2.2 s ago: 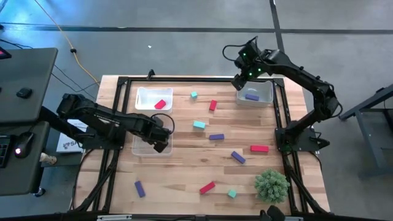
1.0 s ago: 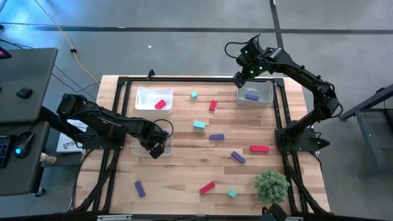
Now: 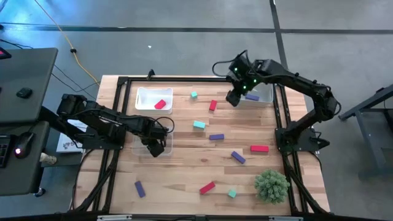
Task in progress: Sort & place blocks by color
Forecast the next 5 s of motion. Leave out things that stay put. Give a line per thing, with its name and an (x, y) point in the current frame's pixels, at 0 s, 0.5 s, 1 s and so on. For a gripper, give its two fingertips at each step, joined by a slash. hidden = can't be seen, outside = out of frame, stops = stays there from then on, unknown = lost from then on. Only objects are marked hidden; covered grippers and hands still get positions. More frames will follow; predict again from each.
purple block: (217, 137) (217, 137) (217, 137) (217, 137) (217, 137) (217, 137) (217, 137) (217, 137) (216, 136) (214, 132) (213, 120)
robot's left gripper: (151, 143)/(154, 147) (157, 141)/(159, 145) (161, 140)/(162, 144) (166, 137)/(168, 141) (171, 128)/(173, 132) (171, 128)/(173, 132) (171, 124)/(173, 128) (171, 124)/(173, 128) (171, 123)/(173, 126) (171, 122)/(173, 126) (171, 119)/(173, 123)
robot's right gripper: (227, 101)/(231, 95) (223, 120)/(226, 113) (226, 136)/(227, 128) (221, 142)/(221, 134) (219, 140)/(219, 132) (219, 137)/(219, 130) (218, 138)/(218, 131) (218, 140)/(218, 133) (219, 141)/(220, 135) (216, 136)/(216, 133) (216, 122)/(216, 119)

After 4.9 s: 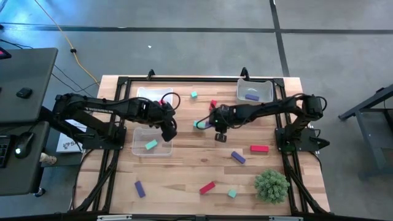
purple block: (212, 124) (216, 106) hidden hidden hidden hidden hidden (253, 92) stops
robot's left gripper: (171, 121)/(173, 125) (170, 114)/(173, 117) (169, 109)/(172, 112) (168, 107)/(171, 110) (180, 103)/(182, 107) (190, 98)/(192, 101) (194, 101)/(196, 105) (196, 108)/(198, 111) (196, 109)/(199, 114) (197, 109)/(198, 116) (198, 119)/(198, 126)
robot's right gripper: (215, 126)/(216, 123) (222, 106)/(223, 103) (239, 83)/(241, 81) (252, 85)/(255, 83) (252, 96)/(254, 94) (255, 95)/(257, 93) (254, 97)/(257, 95) (254, 98)/(257, 96) (251, 94)/(256, 92) (252, 87)/(257, 85) (242, 79)/(247, 76)

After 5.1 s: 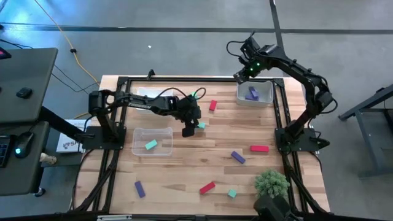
teal block: (199, 125) (199, 125) (199, 125) (199, 125) (195, 120) (188, 112) (182, 104) hidden hidden hidden hidden
robot's left gripper: (198, 120)/(198, 127) (198, 122)/(197, 129) (199, 122)/(198, 129) (199, 125)/(198, 131) (199, 128)/(199, 129) (198, 124)/(198, 124) (184, 106)/(185, 106) (165, 111)/(165, 111) (154, 129)/(154, 129) (147, 139)/(147, 140) (147, 142)/(147, 143)
robot's right gripper: (241, 79)/(246, 76) (238, 82)/(243, 79) (237, 83)/(243, 79) (237, 83)/(243, 80) (237, 83)/(243, 80) (237, 83)/(242, 80) (234, 82)/(238, 78) (229, 85)/(233, 81) (224, 92)/(229, 88) (219, 102)/(223, 98) (215, 118)/(219, 114)

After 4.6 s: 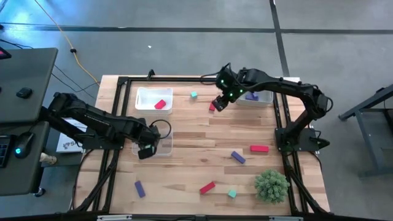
robot's right gripper: (217, 105)/(222, 101) (214, 122)/(219, 117) (223, 142)/(228, 137) (231, 154)/(235, 148) (240, 157)/(245, 148) (240, 159)/(246, 150) (239, 163)/(244, 155) (239, 162)/(244, 154) (241, 161)/(244, 156) (240, 160)/(241, 158) (232, 154)/(234, 152)

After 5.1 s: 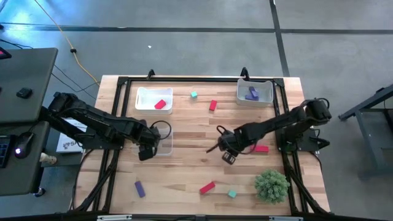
purple block: hidden hidden hidden (236, 88) (247, 82) (251, 86) (251, 89) (250, 90) (248, 90) stops
robot's left gripper: (148, 141)/(149, 146) (151, 137)/(152, 142) (157, 125)/(159, 130) (158, 116)/(160, 121) (157, 112)/(160, 117) (157, 111)/(160, 116) (161, 111)/(163, 115) (171, 106)/(174, 111) (177, 98)/(180, 102) (175, 90)/(179, 95) (179, 67)/(185, 73)
robot's right gripper: (231, 151)/(232, 149) (227, 133)/(229, 131) (229, 112)/(230, 109) (240, 91)/(242, 89) (251, 90)/(253, 88) (254, 93)/(256, 92) (255, 97)/(257, 95) (255, 98)/(257, 97) (255, 99)/(259, 96) (253, 91)/(258, 87) (250, 77)/(255, 74)

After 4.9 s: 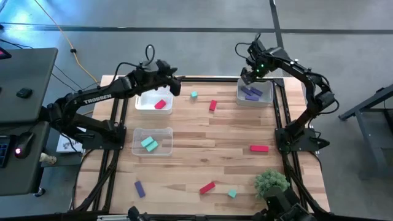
robot's left gripper: (179, 71)/(185, 77) (183, 55)/(189, 62) (193, 65)/(199, 71) (196, 77)/(201, 83) (195, 85)/(199, 91) (193, 89)/(197, 95) (192, 94)/(196, 100) (194, 96)/(196, 98) (196, 98)/(196, 99) (192, 98)/(192, 98) (183, 98)/(183, 98)

